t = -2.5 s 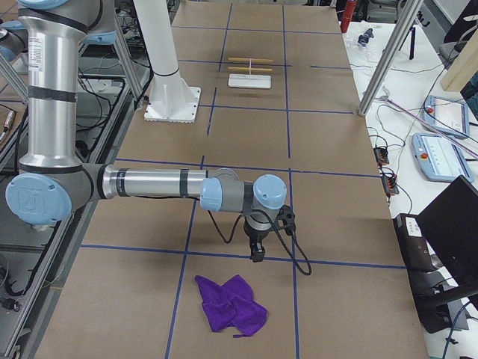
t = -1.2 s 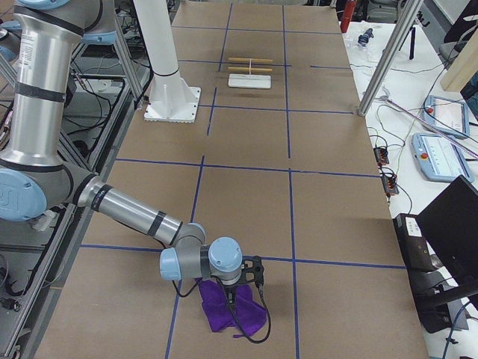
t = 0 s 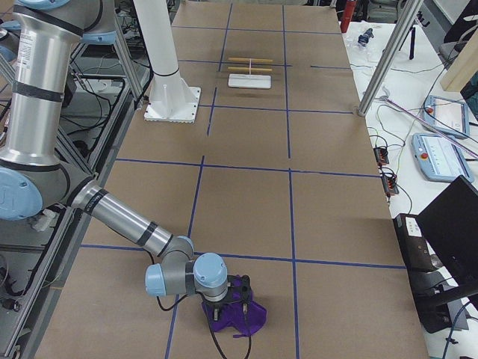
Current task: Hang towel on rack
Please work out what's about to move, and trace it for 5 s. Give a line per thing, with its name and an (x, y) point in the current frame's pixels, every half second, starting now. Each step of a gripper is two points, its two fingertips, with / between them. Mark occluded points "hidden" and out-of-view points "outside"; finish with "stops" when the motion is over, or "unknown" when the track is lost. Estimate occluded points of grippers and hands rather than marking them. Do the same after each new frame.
purple towel: (231, 305) (236, 306) (243, 289) (254, 233) (263, 171) (266, 119) (251, 93) (245, 84) stops
robot's left gripper: outside outside outside outside outside/(279, 0) (282, 16)/(284, 18) (273, 34)/(280, 35) (261, 44)/(267, 44) (249, 51)/(255, 51) (246, 54)/(252, 53) (245, 59)/(249, 58)
robot's right gripper: (220, 304)/(220, 306) (224, 299)/(224, 300) (239, 276)/(239, 276) (255, 210)/(255, 211) (268, 120)/(268, 120) (258, 65)/(258, 66) (249, 51)/(249, 52) (244, 50)/(244, 51) (242, 52)/(242, 52) (239, 52)/(239, 52) (237, 51)/(237, 52)

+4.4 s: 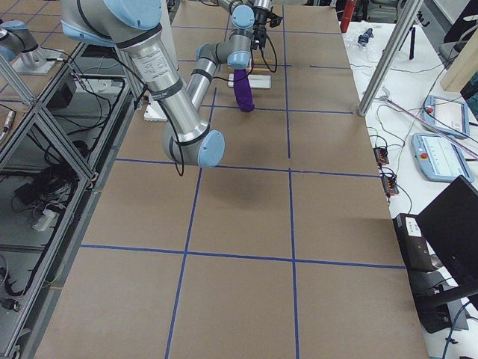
purple towel: (243, 85) (242, 86) (242, 86) (242, 86) (242, 87) (242, 87) (244, 83) (248, 73) (251, 63) (251, 67) (251, 72)
robot's left gripper: (246, 54)/(252, 53) (245, 59)/(250, 58) (244, 62)/(246, 61) (242, 62)/(245, 62) (241, 64)/(242, 63) (241, 63)/(241, 63) (241, 63)/(241, 63) (248, 56)/(248, 56) (256, 35)/(256, 34) (256, 31)/(256, 31) (259, 30)/(261, 28)
robot's right gripper: (239, 52)/(239, 52) (237, 51)/(237, 52) (237, 51)/(237, 52) (237, 52)/(237, 52) (237, 52)/(237, 52) (237, 53)/(237, 53) (236, 47)/(236, 60) (230, 54)/(229, 74) (238, 71)/(235, 90) (242, 76)/(239, 95) (246, 85)/(242, 104)

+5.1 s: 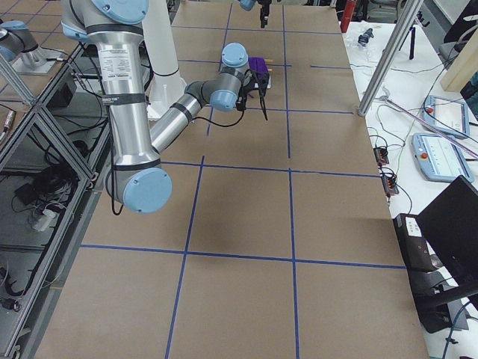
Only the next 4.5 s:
robot's left gripper: (261, 29)/(264, 26) (271, 25)/(270, 25) (282, 1)/(278, 8) outside outside outside/(267, 0) stops
robot's right gripper: (249, 91)/(244, 110) (252, 132)/(248, 151) (254, 180)/(255, 203) (245, 217)/(250, 242) (238, 220)/(242, 246) (239, 217)/(241, 242) (239, 216)/(241, 241) (240, 213)/(243, 238) (242, 211)/(245, 235) (244, 212)/(247, 236)

